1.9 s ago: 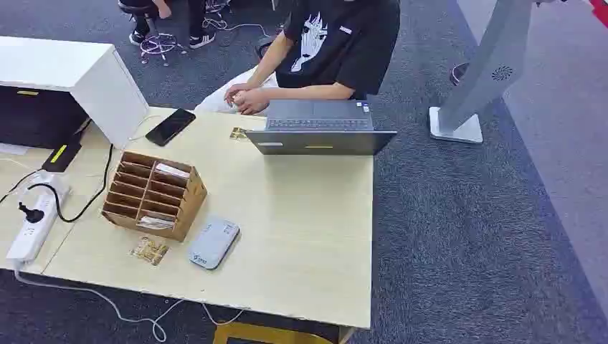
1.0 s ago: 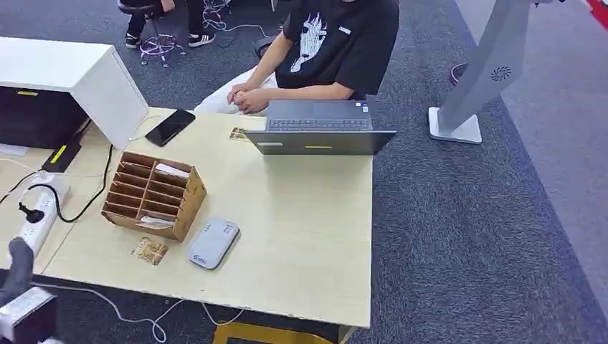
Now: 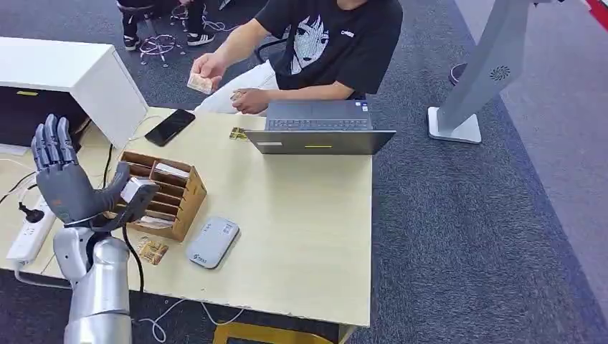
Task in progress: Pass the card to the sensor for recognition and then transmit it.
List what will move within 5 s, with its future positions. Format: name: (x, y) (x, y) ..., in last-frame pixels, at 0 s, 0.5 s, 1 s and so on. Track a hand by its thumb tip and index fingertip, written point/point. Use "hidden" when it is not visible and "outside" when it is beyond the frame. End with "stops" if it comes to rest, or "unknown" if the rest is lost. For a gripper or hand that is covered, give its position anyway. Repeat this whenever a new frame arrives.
beige printed card: (199, 83) (161, 115) (150, 135) (143, 136) (138, 126) (137, 124) (152, 133) (172, 160) (186, 199) (185, 221) (182, 230)
robot hand: (123, 165)/(64, 119) (144, 157)/(109, 108) (143, 156)/(111, 99) (150, 147)/(120, 95) (141, 136)/(130, 111) (135, 133)/(134, 122) (150, 143)/(149, 133) (173, 165)/(172, 157) (190, 199)/(188, 192) (186, 224)/(184, 216) (181, 233)/(180, 226)
human hand on the left: (204, 74)/(192, 78) (166, 101)/(156, 105) (161, 120)/(150, 119) (154, 122)/(144, 120) (160, 113)/(151, 112) (203, 91)/(194, 99) (229, 89)/(221, 97) (244, 88)/(238, 96) stops

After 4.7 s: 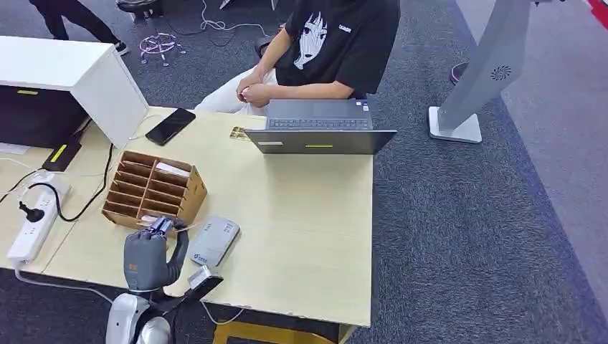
beige printed card: (182, 228) (181, 232) (182, 235) (192, 236) (201, 236) (209, 247) (204, 246) (182, 226) (155, 207) (128, 188) (104, 167)
robot hand: (182, 232)/(181, 224) (181, 234)/(179, 227) (182, 237)/(180, 230) (193, 238)/(191, 230) (204, 238)/(203, 231) (210, 249)/(211, 242) (204, 253)/(204, 244) (182, 232)/(182, 223) (155, 217)/(153, 206) (128, 202)/(124, 188) (105, 180)/(100, 166)
human hand on the left: (243, 90)/(238, 99) (241, 91)/(236, 100) (238, 92)/(234, 102) (238, 92)/(233, 102) (238, 92)/(233, 102) (238, 92)/(234, 103) (240, 92)/(237, 103) (238, 74)/(230, 79) (206, 97)/(192, 97) (173, 120)/(154, 116) (150, 131)/(128, 122)
human hand on the right: (246, 88)/(242, 95) (245, 90)/(242, 97) (244, 91)/(241, 98) (244, 91)/(241, 98) (243, 91)/(240, 98) (244, 91)/(241, 98) (245, 91)/(242, 98) (236, 100)/(241, 105) (238, 102)/(241, 108) stops

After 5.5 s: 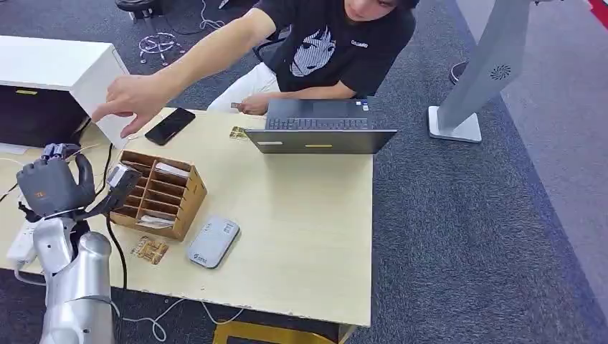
beige printed card: (82, 151) (91, 150) (100, 145) (189, 131) (233, 129) (237, 130) stops
robot hand: (80, 157)/(76, 147) (85, 159)/(78, 147) (89, 159)/(78, 143) (102, 156)/(58, 122) (139, 159)/(81, 110) (170, 183)/(126, 124) (172, 226)/(158, 166) (164, 253)/(163, 196) (151, 258)/(155, 201) (145, 254)/(149, 198) (145, 246)/(146, 191)
human hand on the left: (123, 135)/(93, 119) (116, 147)/(93, 134) (112, 141)/(103, 135) (195, 120)/(189, 119) (234, 101)/(227, 103) (235, 93)/(225, 99) (235, 98)/(225, 107) (236, 95)/(229, 104) (236, 76)/(228, 83) (235, 72)/(226, 77) (232, 79)/(222, 84)
human hand on the right: (239, 105)/(239, 111) (238, 105)/(238, 111) (237, 105)/(237, 111) (238, 104)/(238, 110) (236, 104)/(236, 110) (233, 105)/(235, 111) (236, 102)/(236, 109) (236, 98)/(238, 106) (234, 78)/(237, 86) (237, 73)/(239, 81) (243, 81)/(243, 88)

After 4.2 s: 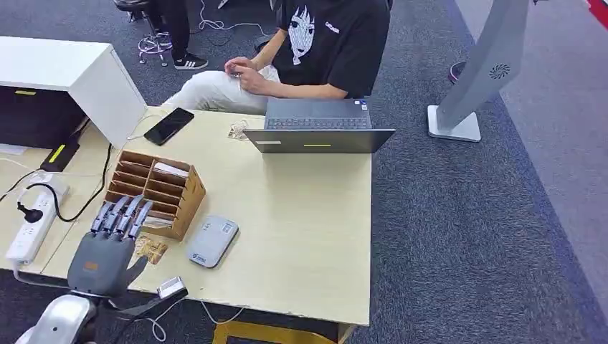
robot hand: (145, 258)/(150, 202) (145, 251)/(148, 196) (145, 244)/(146, 189) (145, 237)/(143, 182) (146, 238)/(143, 185) (147, 239)/(144, 187) (148, 244)/(145, 191) (147, 245)/(145, 192) (162, 234)/(156, 183) (171, 230)/(166, 178) (171, 237)/(170, 185)
human hand on the left: (237, 67)/(228, 73) (234, 74)/(225, 80) (231, 81)/(221, 86) (228, 87)/(218, 92) stops
human hand on the right: (234, 68)/(237, 76) (239, 76)/(241, 83) (244, 84)/(245, 90) (250, 91)/(249, 97) stops

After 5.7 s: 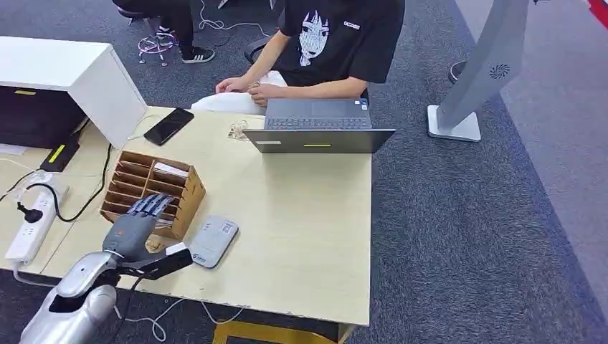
robot hand: (168, 249)/(172, 198) (163, 248)/(166, 194) (158, 246)/(161, 191) (146, 239)/(152, 185) (135, 233)/(143, 180) (144, 232)/(151, 179) (153, 231)/(159, 178) (158, 231)/(164, 178) (161, 220)/(158, 198) (157, 215)/(159, 202) (152, 211)/(155, 199)

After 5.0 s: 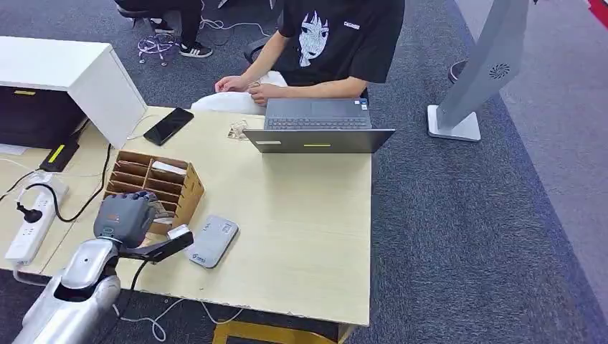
beige printed card: (156, 210) (121, 173) (90, 144) (74, 144) (69, 143) (61, 117) (63, 110) (68, 109) (84, 103) (121, 90) (220, 76)
robot hand: (152, 211)/(155, 199) (116, 176)/(120, 165) (83, 149)/(87, 139) (60, 155)/(63, 143) (65, 149)/(66, 139) (64, 127)/(56, 114) (65, 120)/(56, 107) (68, 118)/(60, 105) (79, 114)/(74, 100) (100, 121)/(85, 90) (139, 128)/(108, 72)
human hand on the left: (227, 86)/(217, 91) (200, 79)/(192, 84) (167, 80)/(161, 86) (112, 119)/(106, 127) (85, 124)/(88, 139) (62, 107)/(64, 120) (62, 103)/(64, 114) (67, 103)/(69, 112) (83, 97)/(87, 108) (116, 85)/(116, 96) (219, 70)/(211, 80)
human hand on the right: (251, 86)/(249, 93) (247, 97)/(244, 103) (243, 105)/(239, 110) (243, 105)/(239, 110) (243, 105)/(239, 111) (243, 105)/(239, 110) (245, 105)/(242, 111) stops

